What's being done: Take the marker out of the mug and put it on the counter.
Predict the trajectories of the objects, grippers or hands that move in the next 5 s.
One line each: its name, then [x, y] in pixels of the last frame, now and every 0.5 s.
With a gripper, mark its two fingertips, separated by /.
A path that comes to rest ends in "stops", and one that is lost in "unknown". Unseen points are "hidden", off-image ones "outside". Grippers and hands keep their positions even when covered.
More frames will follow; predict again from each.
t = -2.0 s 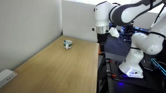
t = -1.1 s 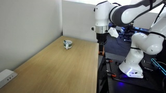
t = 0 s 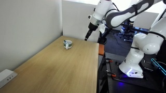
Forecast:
gripper: [88, 36]/[85, 40] [85, 33]/[82, 36] [82, 32]/[79, 35] [79, 34]/[76, 37] [78, 34]/[75, 37] [78, 33]/[74, 36] [74, 34]/[71, 36] [72, 35]/[69, 38] [71, 37]/[68, 40] [71, 39]/[68, 41] [70, 40]/[68, 42]

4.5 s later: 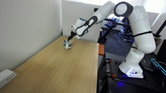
green marker: [67, 43] [67, 43] [67, 43] [67, 43] [67, 43] [67, 43] [66, 43] [66, 41] [67, 38] [68, 36] [68, 36]
gripper: [71, 39]/[68, 41] [70, 40]/[68, 42] [70, 41]/[68, 43] [69, 42]/[67, 44] [68, 42]/[66, 44] [66, 43]/[66, 44] [66, 43]/[66, 43] [66, 40]/[65, 41] [67, 37]/[66, 38] [68, 34]/[67, 35] [67, 34]/[67, 35]

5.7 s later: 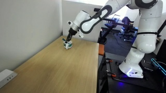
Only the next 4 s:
green marker: [67, 42] [73, 45] [78, 45] [82, 46] [85, 47] [87, 48] [86, 52] [86, 54] [85, 55]
gripper: [66, 42]/[66, 42] [71, 47]/[71, 47] [77, 45]/[78, 46] [81, 46]/[82, 47] [84, 48]/[85, 48] [85, 49]/[87, 49] [86, 48]/[88, 49] [83, 46]/[89, 48] [82, 42]/[88, 44]

